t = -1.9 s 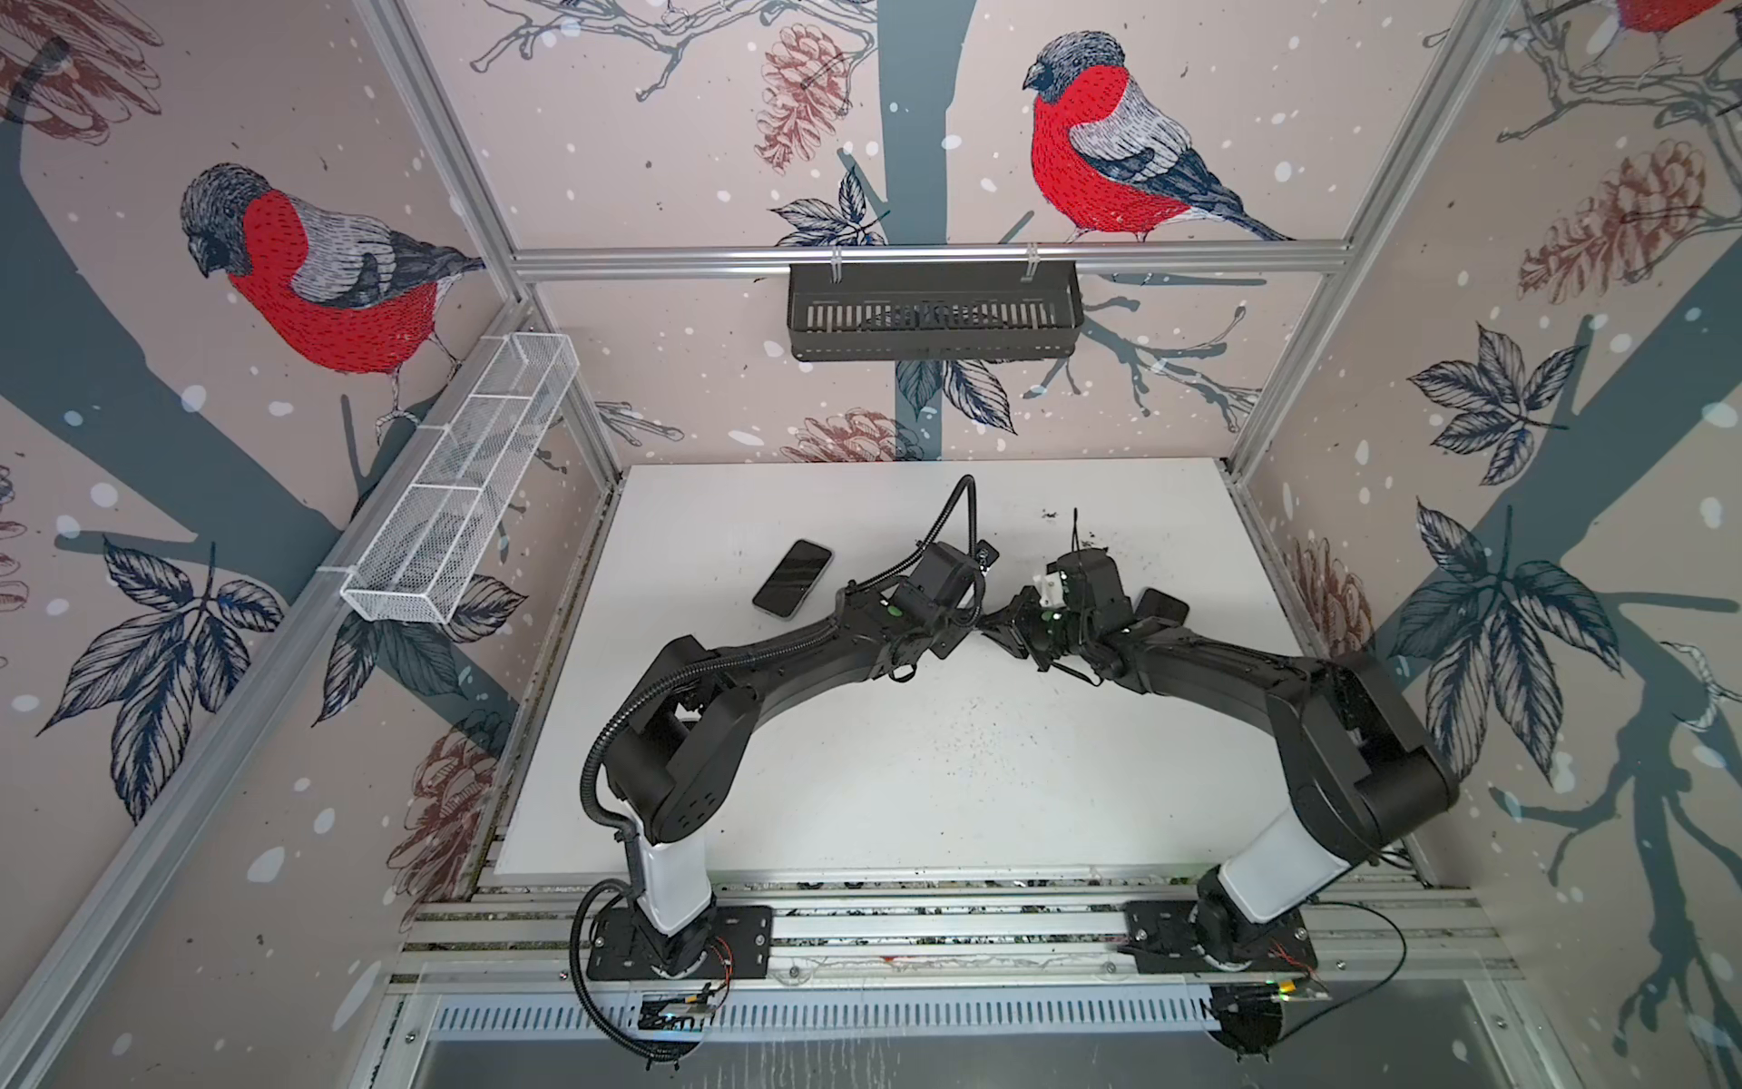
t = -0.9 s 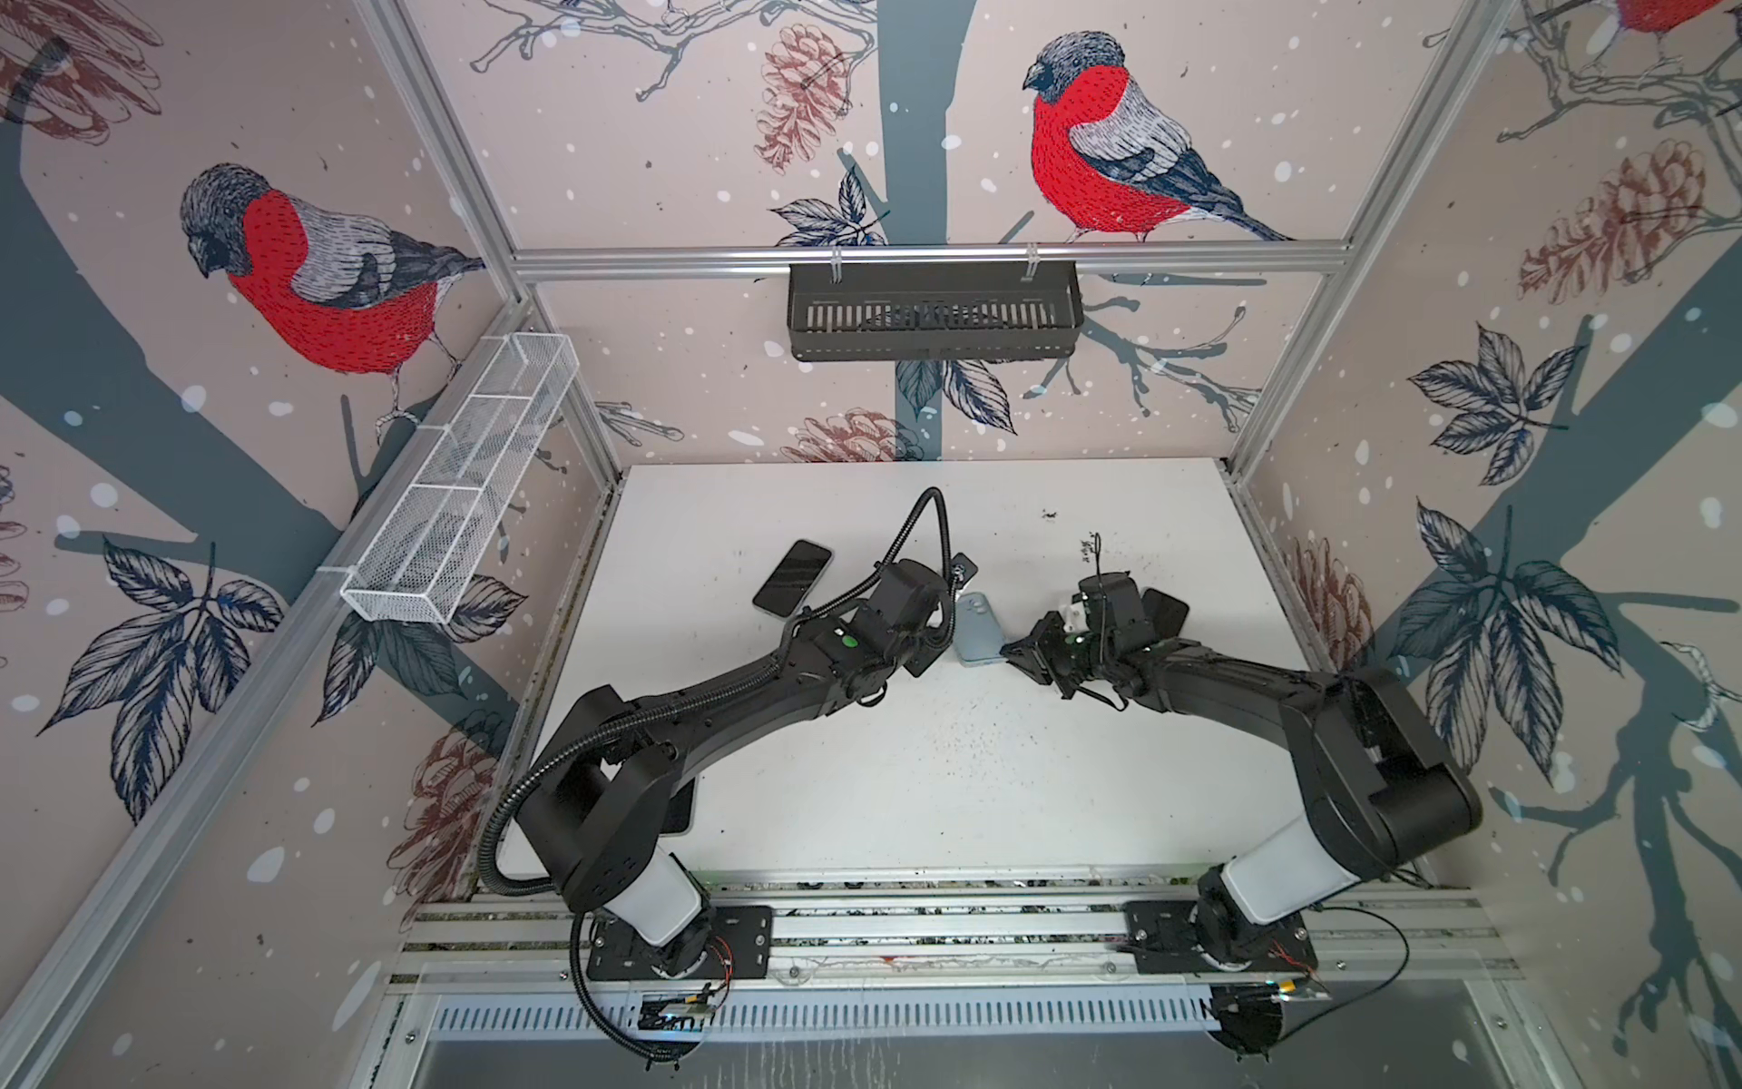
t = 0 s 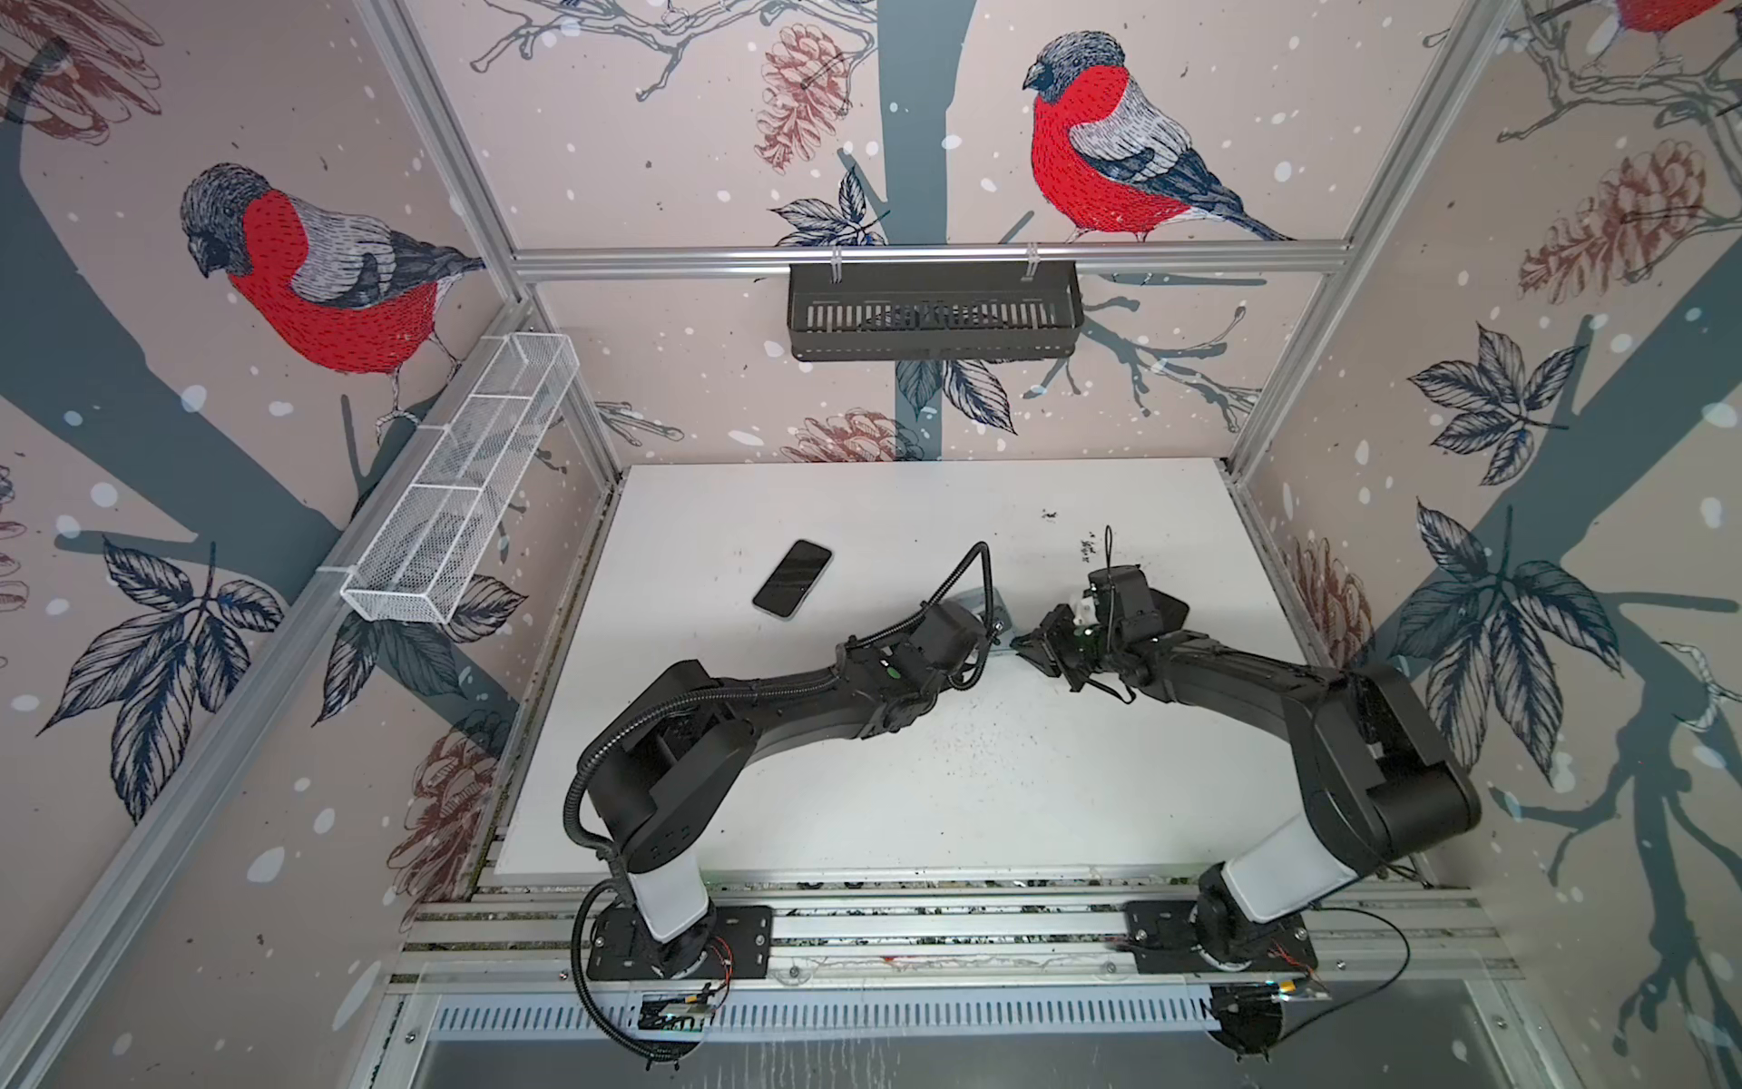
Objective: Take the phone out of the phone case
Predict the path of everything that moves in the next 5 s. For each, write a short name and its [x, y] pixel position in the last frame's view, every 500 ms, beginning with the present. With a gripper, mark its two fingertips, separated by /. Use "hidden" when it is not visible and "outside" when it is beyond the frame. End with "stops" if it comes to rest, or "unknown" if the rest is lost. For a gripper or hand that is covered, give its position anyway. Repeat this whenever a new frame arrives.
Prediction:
robot's left gripper: [932, 630]/[934, 635] [937, 646]/[945, 662] [932, 646]/[950, 678] [891, 591]/[946, 630] [879, 566]/[944, 594] [878, 555]/[945, 580] [873, 544]/[941, 566] [874, 505]/[946, 521] stops
robot's right gripper: [1013, 644]/[1015, 647] [1015, 650]/[1017, 653] [1019, 659]/[1020, 661] [1020, 654]/[1021, 656] [1001, 647]/[1003, 650] [984, 643]/[999, 660] [989, 633]/[1022, 663] [1063, 600]/[1117, 637] [1135, 632]/[1197, 665] [1121, 632]/[1183, 659] [1116, 639]/[1175, 662]

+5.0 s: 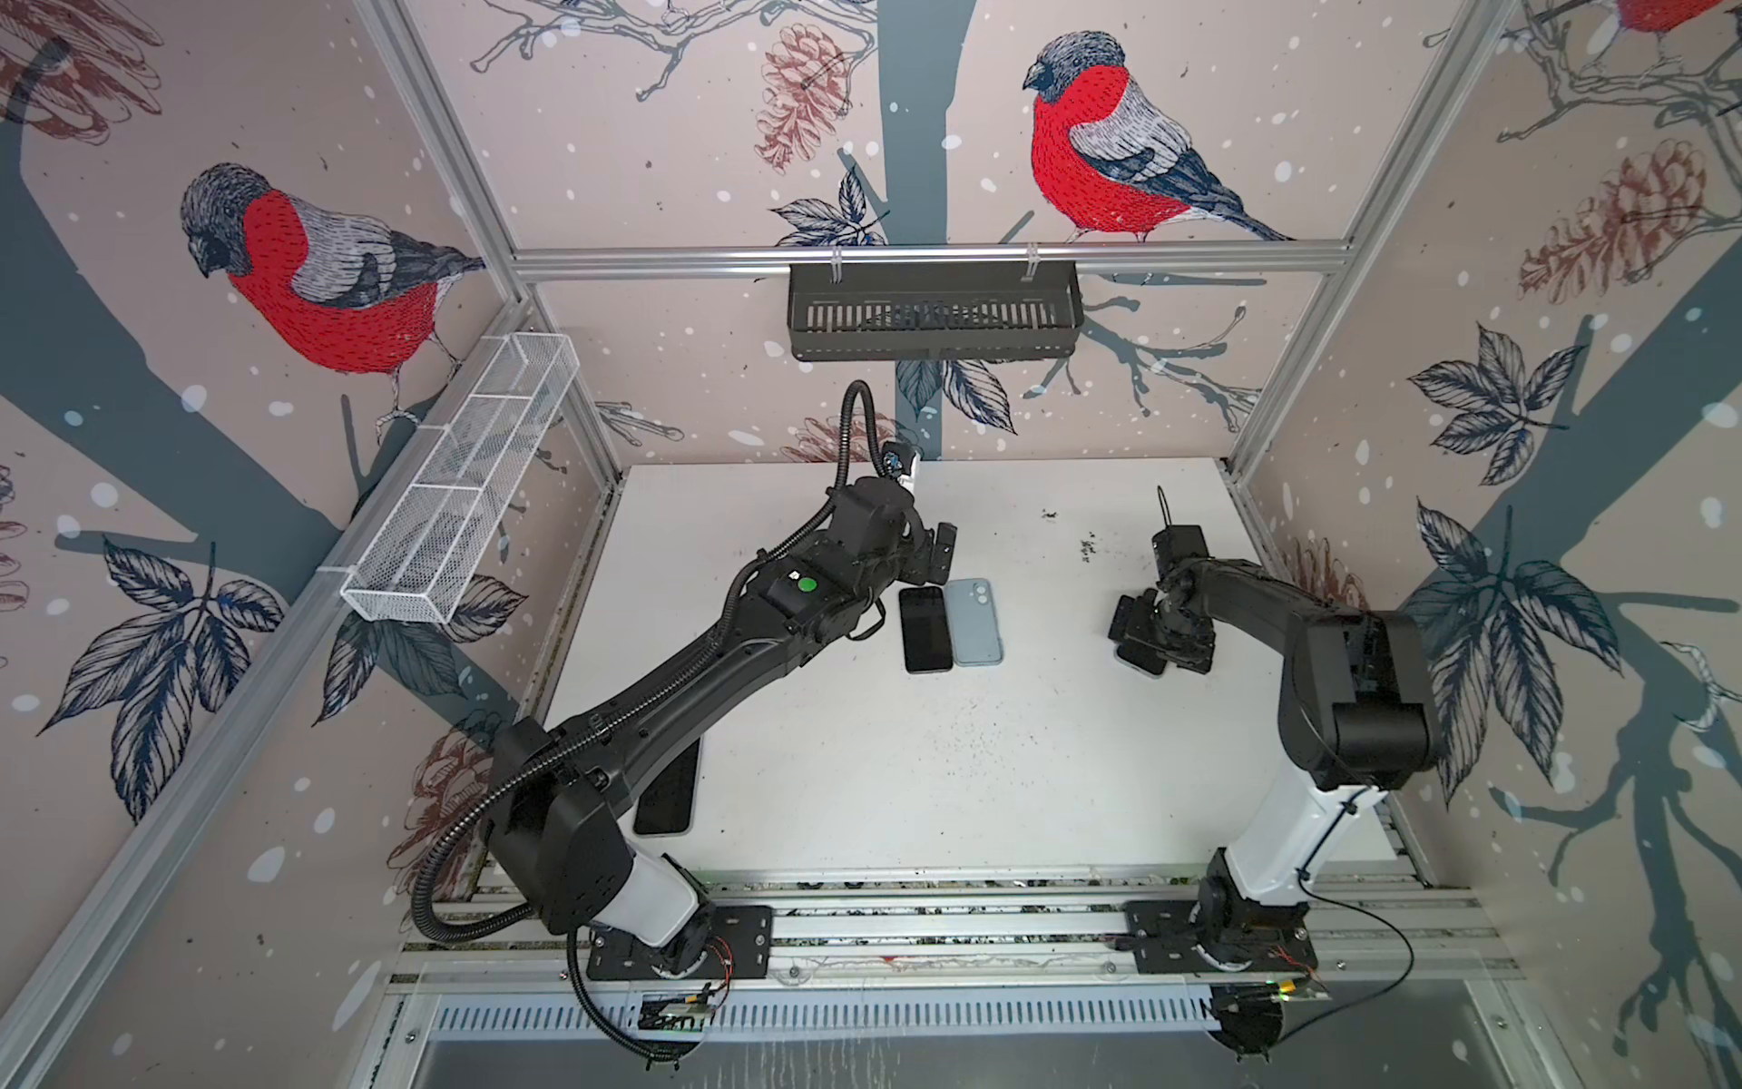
black phone: [1151, 632] [1157, 637] [1143, 631] [1116, 611] [1085, 592] [1054, 583] [1015, 583] [1015, 583] [1013, 577] [936, 468] [939, 439]
light blue phone case: [1151, 632] [1157, 637] [1143, 631] [1116, 611] [1085, 592] [1054, 583] [1015, 583] [1015, 583] [1013, 577] [936, 468] [939, 439]
robot's left gripper: [876, 511]/[948, 527] [879, 512]/[950, 529] [883, 514]/[952, 530] [910, 523]/[976, 536] [949, 528]/[1004, 530] [982, 538]/[1028, 534] [990, 546]/[1022, 540] [1001, 547]/[1011, 544] [997, 538]/[1002, 537] [911, 440]/[915, 438] [903, 408]/[904, 405]
robot's right gripper: [1116, 640]/[1175, 663] [1126, 645]/[1174, 663] [1124, 645]/[1170, 662] [1091, 628]/[1136, 641] [1059, 612]/[1106, 620] [1027, 610]/[1073, 611] [991, 611]/[1036, 608] [991, 611]/[1037, 608] [986, 605]/[1033, 602] [1004, 574]/[1055, 581] [977, 531]/[989, 542]

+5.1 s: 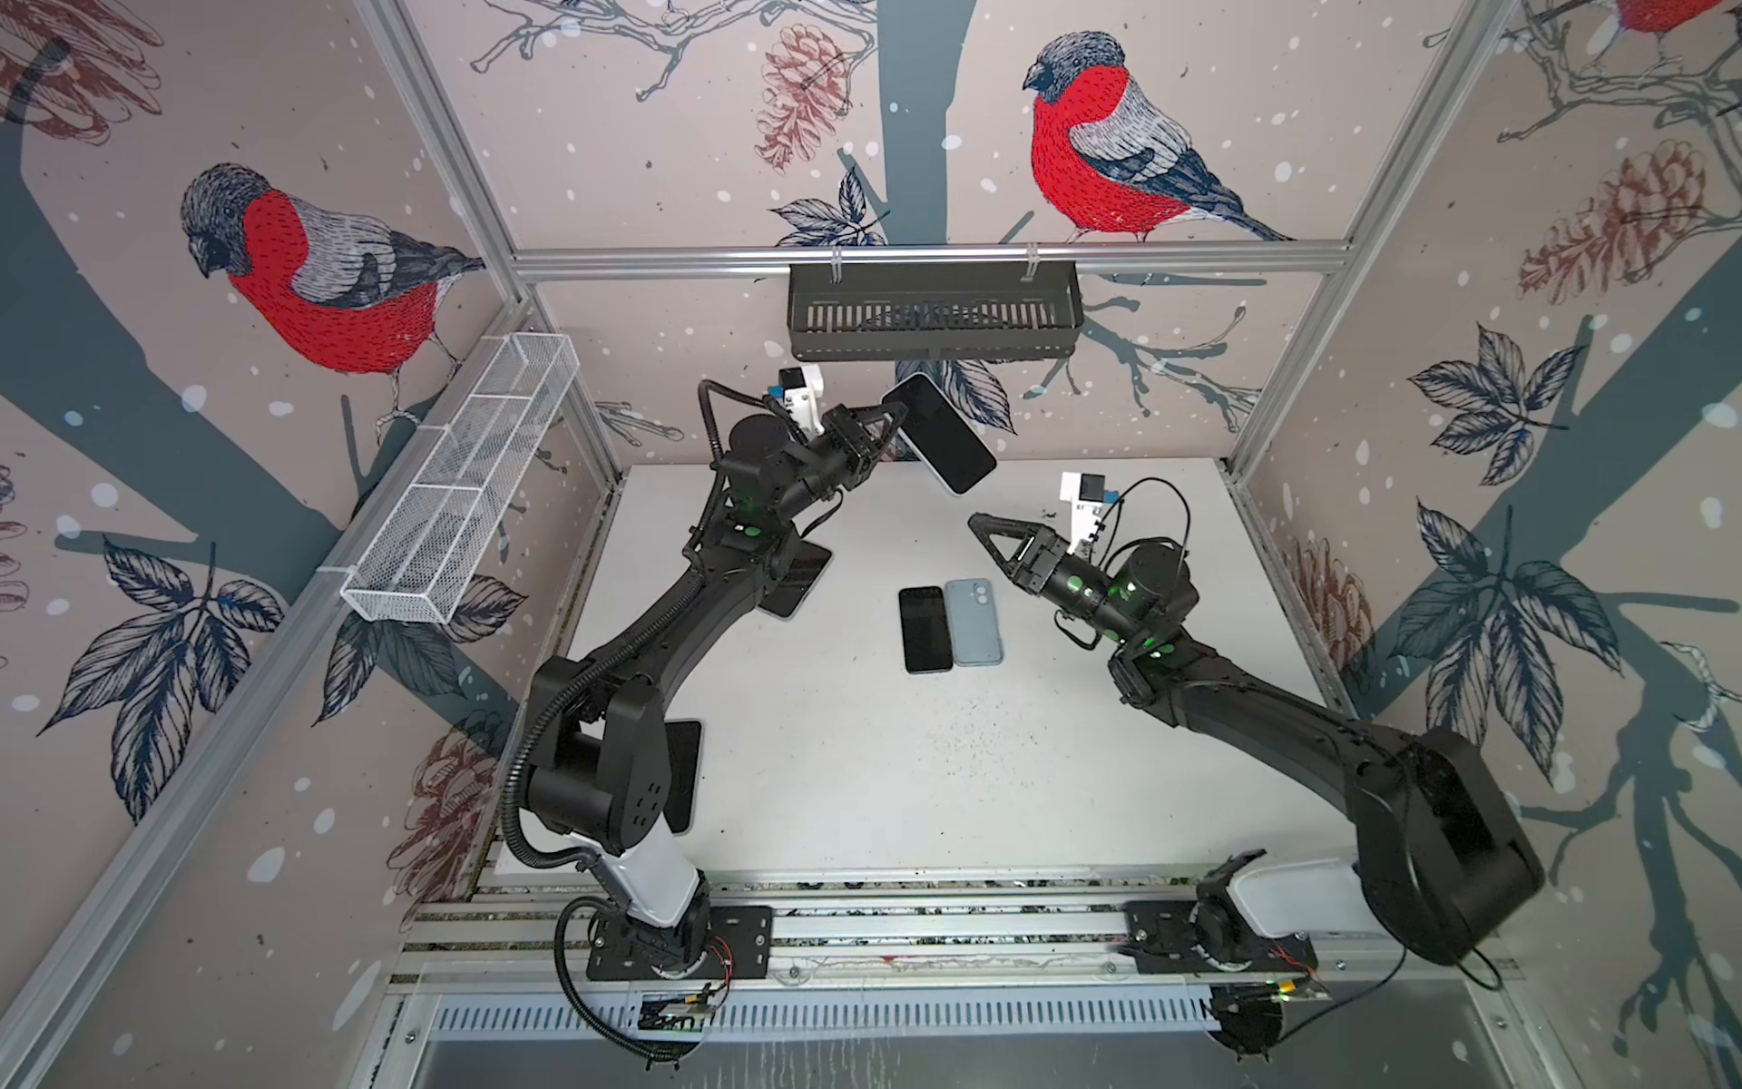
black phone: [939, 433] [936, 433] [936, 427] [939, 427] [941, 427] [947, 436] [944, 430] [937, 434] [942, 451] [946, 468] [949, 474]
light blue phone case: [939, 433] [936, 433] [936, 427] [939, 427] [941, 427] [947, 436] [944, 430] [937, 434] [942, 451] [946, 468] [949, 474]
robot's left gripper: [902, 410]/[903, 406] [899, 411]/[900, 407] [898, 407]/[899, 403] [899, 409]/[900, 405] [902, 409]/[902, 405] [899, 395]/[899, 392] [917, 393]/[917, 389] [919, 388]/[921, 386] [931, 408]/[933, 408] [935, 423]/[937, 426] [939, 426]/[941, 428]
robot's right gripper: [973, 520]/[980, 529] [962, 501]/[961, 508] [955, 494]/[953, 500] [954, 490]/[952, 494] [954, 491]/[954, 492] [925, 493]/[927, 492] [979, 522]/[1009, 513] [1034, 537]/[1067, 521] [993, 544]/[1009, 514] [972, 547]/[978, 522] [964, 546]/[967, 532]

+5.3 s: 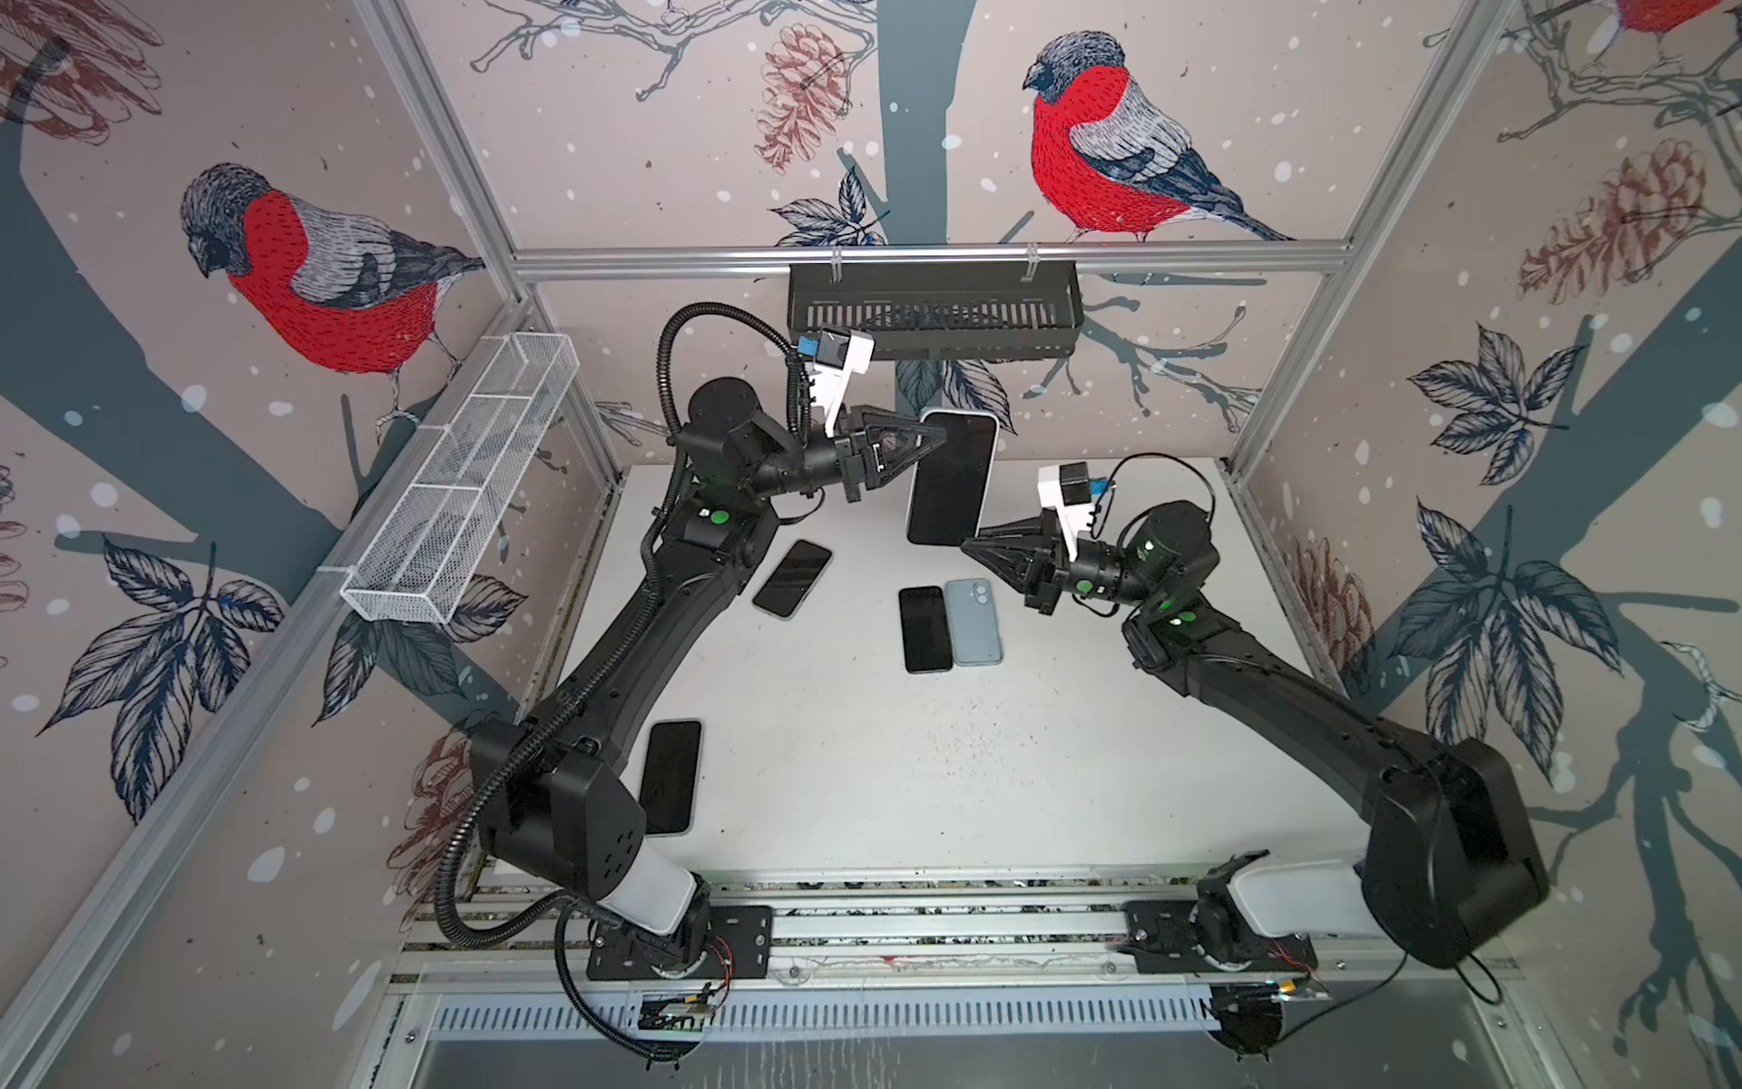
black phone: [950, 476] [952, 482] [945, 475] [919, 427] [914, 414] [915, 414] [916, 412] [921, 414] [925, 417] [933, 443] [966, 507]
light blue phone case: [950, 476] [952, 482] [945, 475] [919, 427] [914, 414] [915, 414] [916, 412] [921, 414] [925, 417] [933, 443] [966, 508]
robot's left gripper: [942, 429]/[944, 432] [960, 432]/[961, 435] [969, 443]/[969, 444] [904, 368]/[905, 366] [896, 363]/[896, 360] [893, 364]/[893, 360] [895, 362]/[895, 359] [898, 365]/[898, 361] [907, 367]/[907, 363] [915, 392]/[915, 389] [942, 476]/[952, 461]
robot's right gripper: [964, 544]/[965, 538] [956, 551]/[956, 546] [953, 527]/[955, 524] [1050, 504]/[1082, 498] [982, 480]/[984, 486] [960, 484]/[960, 490] [955, 487]/[955, 495] [952, 487]/[952, 494] [953, 482]/[951, 490] [954, 491]/[954, 493] [990, 552]/[990, 554]

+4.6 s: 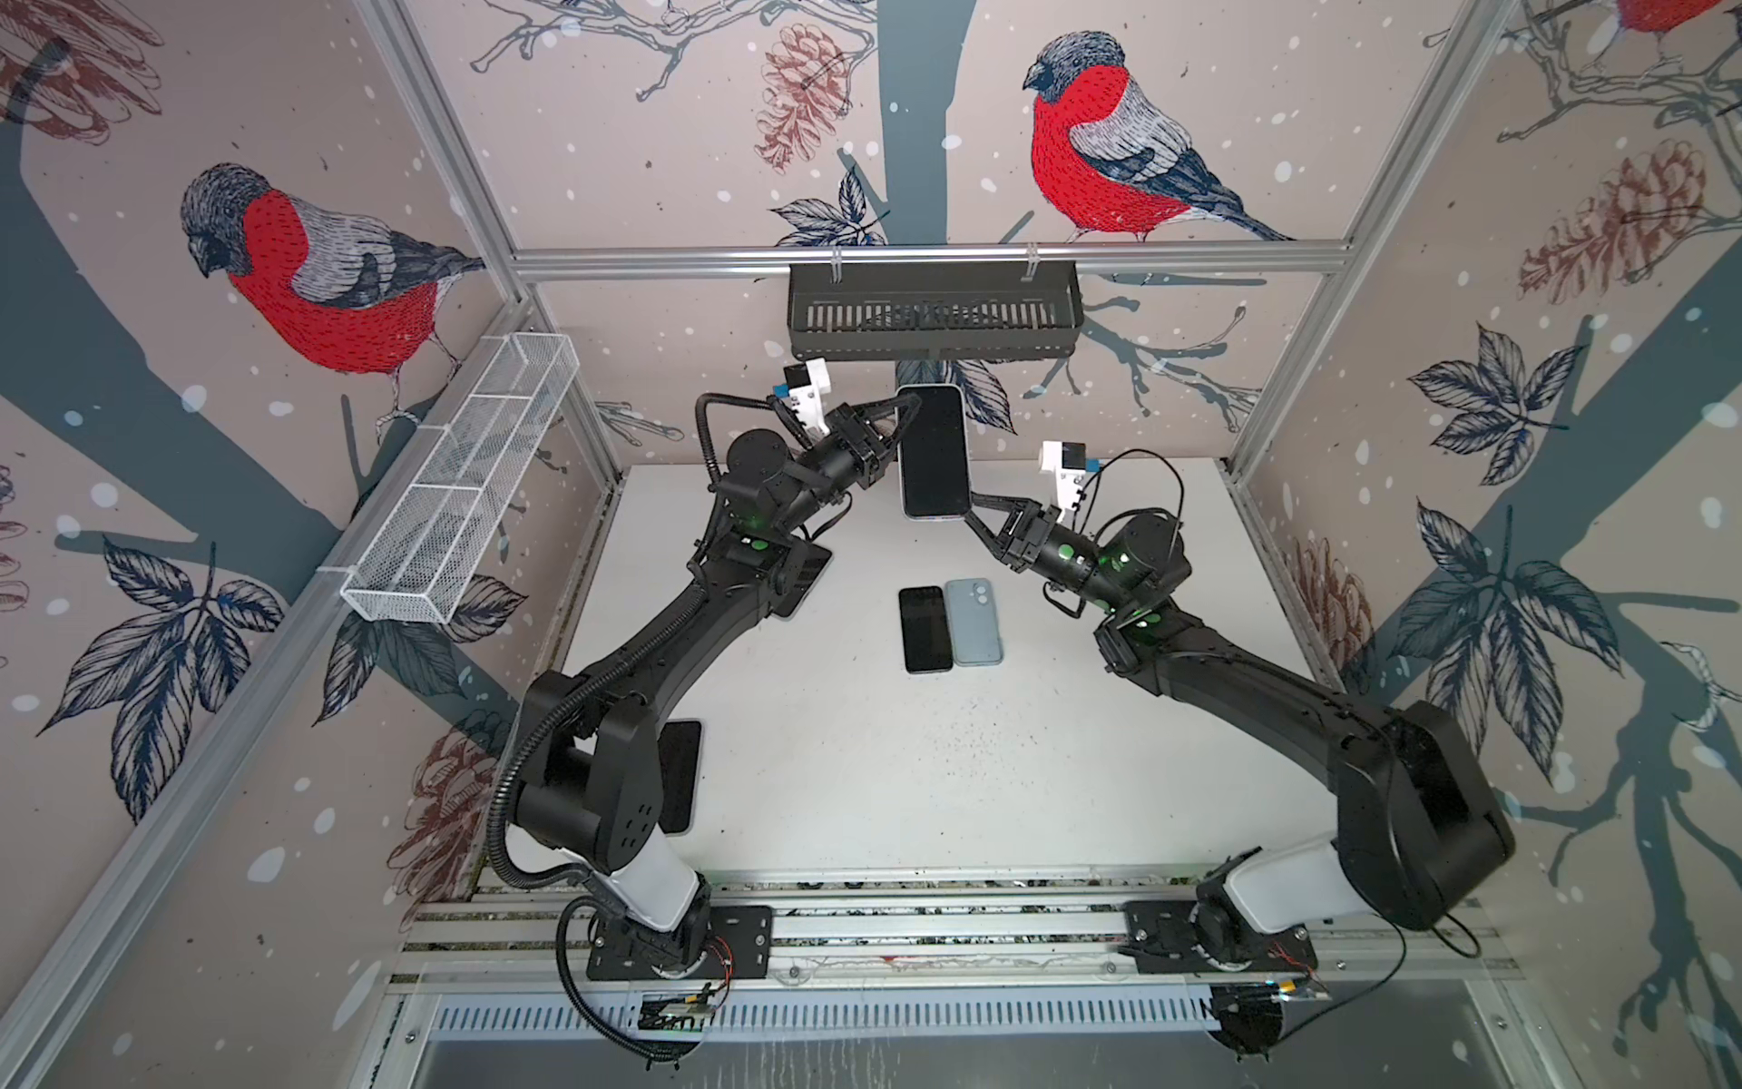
black phone: [934, 449] [974, 521] [1015, 594] [1025, 611] [1032, 624] [1032, 629] [1032, 629] [1034, 629] [1036, 627] [1034, 623] hidden
light blue phone case: [934, 449] [974, 523] [1015, 596] [1025, 613] [1032, 626] [1032, 629] [1032, 629] [1034, 629] [1036, 628] [1033, 627] [1046, 637]
robot's left gripper: [916, 401]/[917, 398] [952, 491]/[965, 474] [976, 528]/[1002, 503] [994, 540]/[1034, 537] [1031, 597]/[1068, 632] [1033, 631]/[1060, 668] [1020, 628]/[1044, 660] [1024, 630]/[1045, 659] [1033, 630]/[1044, 644] [1032, 632]/[1036, 637] [1026, 620]/[1031, 624]
robot's right gripper: [957, 498]/[957, 499] [1000, 566]/[1001, 567] [1036, 618]/[1037, 620] [1054, 643]/[1055, 646] [1052, 653]/[1053, 656] [1051, 652]/[1052, 654] [1050, 651]/[1051, 654] [1050, 651]/[1051, 654] [1049, 647]/[1050, 649] [1050, 645]/[1050, 647] [1057, 672]/[1059, 675]

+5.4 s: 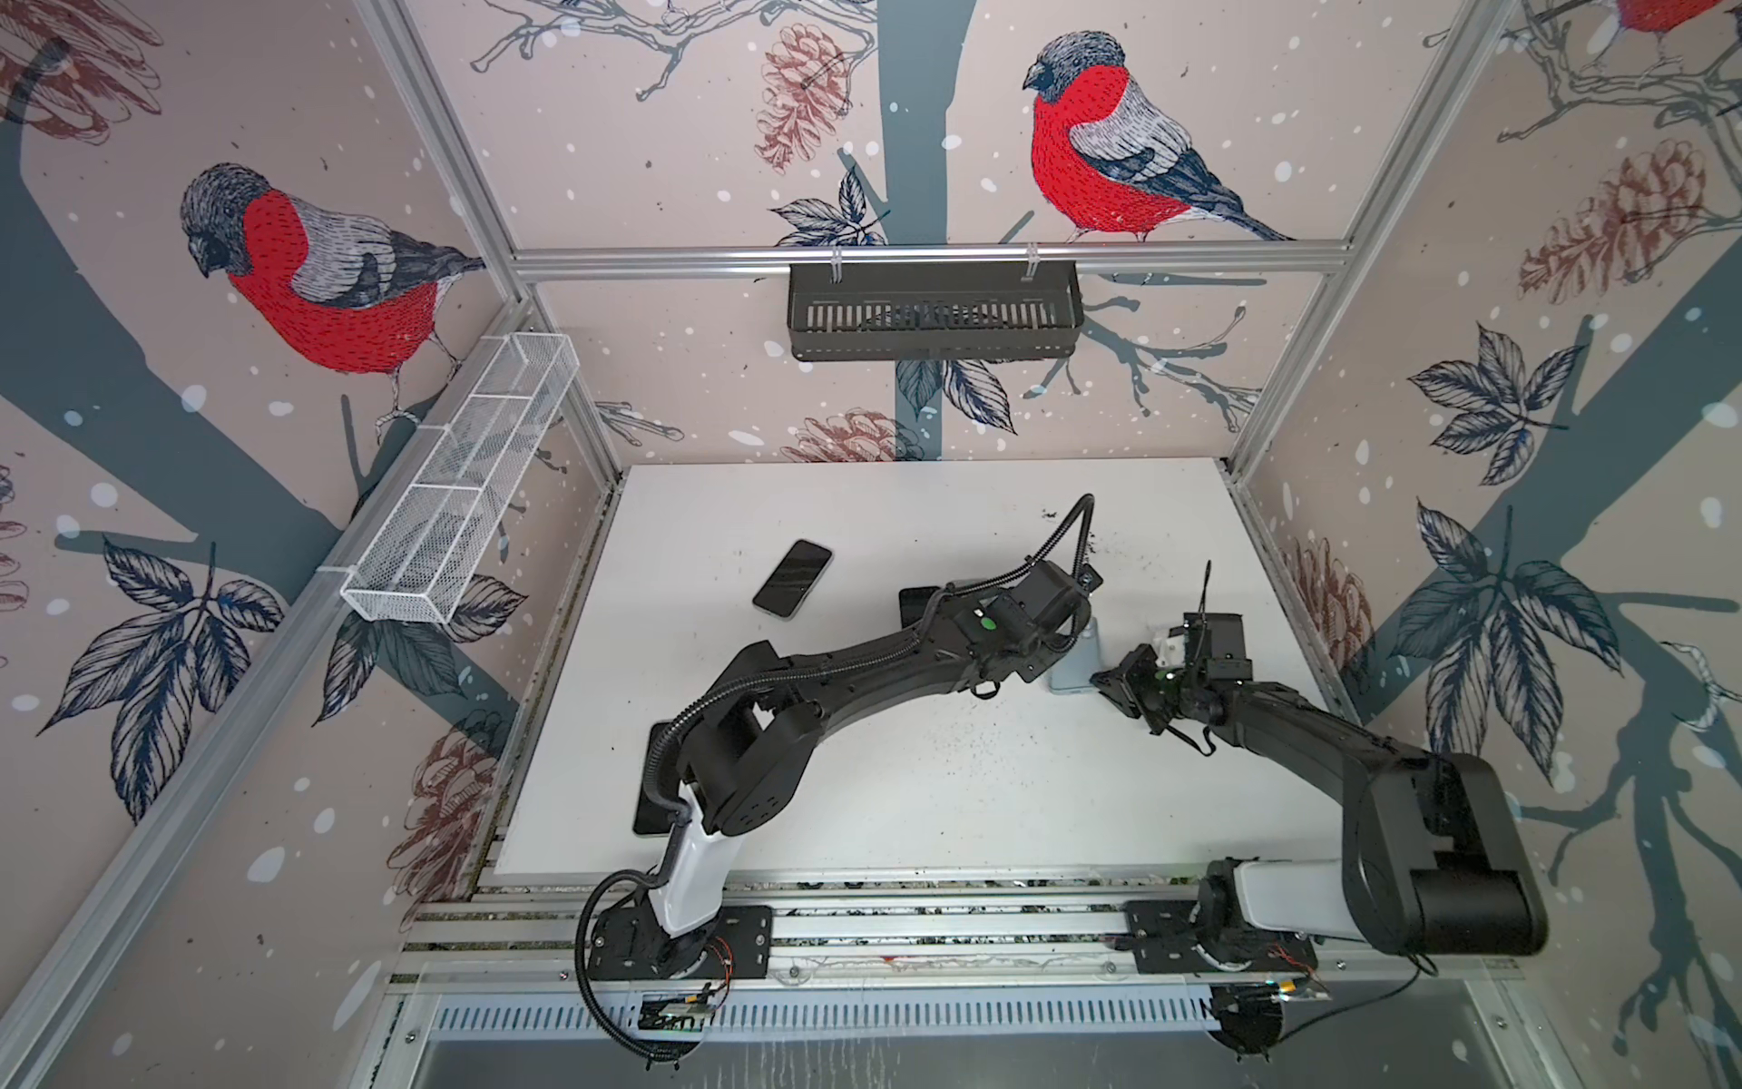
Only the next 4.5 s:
light blue phone case: [1072, 651] [1106, 653] [1121, 641] [1112, 629] [1102, 618] [1085, 605] [1076, 607] [1073, 610] [1066, 607] [1059, 605]
robot's left gripper: [1033, 623]/[1037, 628] [1036, 617]/[1039, 622] [1039, 633]/[1044, 643] [1032, 587]/[1073, 631] [973, 524]/[1038, 555] [872, 525]/[942, 538] [829, 530]/[899, 535] [820, 539]/[891, 543] [817, 547]/[886, 550] [798, 552]/[866, 550]
robot's right gripper: [1092, 680]/[1094, 683] [1127, 673]/[1128, 676] [1127, 671]/[1129, 674] [1131, 672]/[1134, 675] [1126, 653]/[1128, 656] [1105, 633]/[1107, 636] [1099, 632]/[1102, 634] [1099, 635]/[1102, 636] [1082, 632]/[1086, 633] [1072, 629]/[1120, 649]

